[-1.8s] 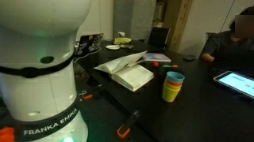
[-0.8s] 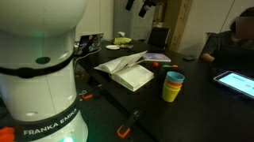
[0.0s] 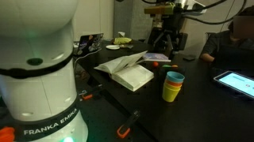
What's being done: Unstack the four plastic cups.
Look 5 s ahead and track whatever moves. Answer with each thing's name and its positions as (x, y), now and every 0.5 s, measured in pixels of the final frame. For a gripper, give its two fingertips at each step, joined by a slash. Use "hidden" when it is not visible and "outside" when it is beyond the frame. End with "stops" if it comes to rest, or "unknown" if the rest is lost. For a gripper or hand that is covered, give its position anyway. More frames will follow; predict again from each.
blue plastic cup: (173, 83) (173, 83) (173, 83) (173, 83) (173, 83) (173, 81) (173, 79) (178, 74) (185, 67) (195, 64) (215, 80)
gripper: (170, 59)/(156, 53) (189, 73)/(174, 66) (190, 83)/(178, 75) (190, 89)/(182, 82) (178, 87)/(177, 86) (175, 80)/(175, 80) (175, 78)/(175, 78) (181, 71)/(180, 71) (185, 63)/(185, 63) (200, 56)/(199, 56) (223, 73)/(223, 73)

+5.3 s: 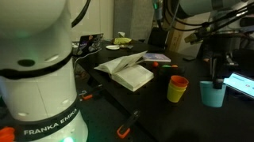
blue plastic cup: (213, 94) (202, 104) (199, 109) (199, 112) stops
gripper: (218, 88)/(218, 88) (205, 103)/(204, 102) (199, 105)/(199, 104) (200, 108)/(198, 101) (194, 90)/(190, 81) (187, 80)/(183, 74) (185, 83)/(181, 76) (179, 87)/(175, 80) (176, 89)/(174, 83) (176, 86)/(176, 85) (176, 83)/(176, 83)

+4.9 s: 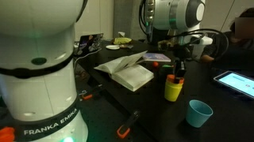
orange plastic cup: (174, 85) (175, 82) (179, 79) (186, 74) (197, 75) (205, 82) (203, 92) (200, 98) (197, 100) stops
yellow plastic cup: (173, 89) (174, 88) (176, 88) (178, 88) stops
gripper: (176, 83)/(176, 83) (178, 80)/(178, 80) (180, 79)/(180, 78) (187, 73)/(187, 72) (201, 70)/(200, 70) (210, 81)/(209, 80) (206, 94)/(206, 93) (202, 98)/(201, 97) (199, 100)/(198, 99) (202, 100)/(198, 92) (200, 88)/(195, 80)

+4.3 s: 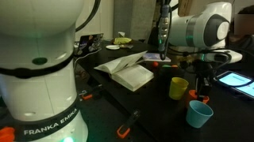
yellow plastic cup: (178, 88) (178, 88) (178, 88) (178, 88) (178, 88) (178, 88) (178, 88) (177, 87) (177, 86) (178, 81) (182, 73)
gripper: (200, 101)/(197, 95) (204, 93)/(198, 83) (186, 80)/(183, 73) (176, 80)/(173, 73) (182, 87)/(177, 80) (182, 92)/(178, 84) (182, 89)/(178, 82) (180, 89)/(178, 85) (179, 85)/(179, 84) (179, 80)/(179, 80) (185, 72)/(185, 71)

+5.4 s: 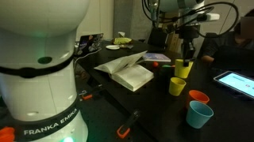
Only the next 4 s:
yellow plastic cup: (183, 69) (175, 75) (170, 84) (164, 93) (162, 96) stops
gripper: (186, 66)/(186, 66) (180, 70)/(180, 69) (172, 82)/(171, 82) (167, 92)/(167, 92) (164, 98)/(163, 94) (165, 96)/(164, 87) (166, 74)/(164, 69) (170, 63)/(167, 60) (166, 61)/(163, 59)

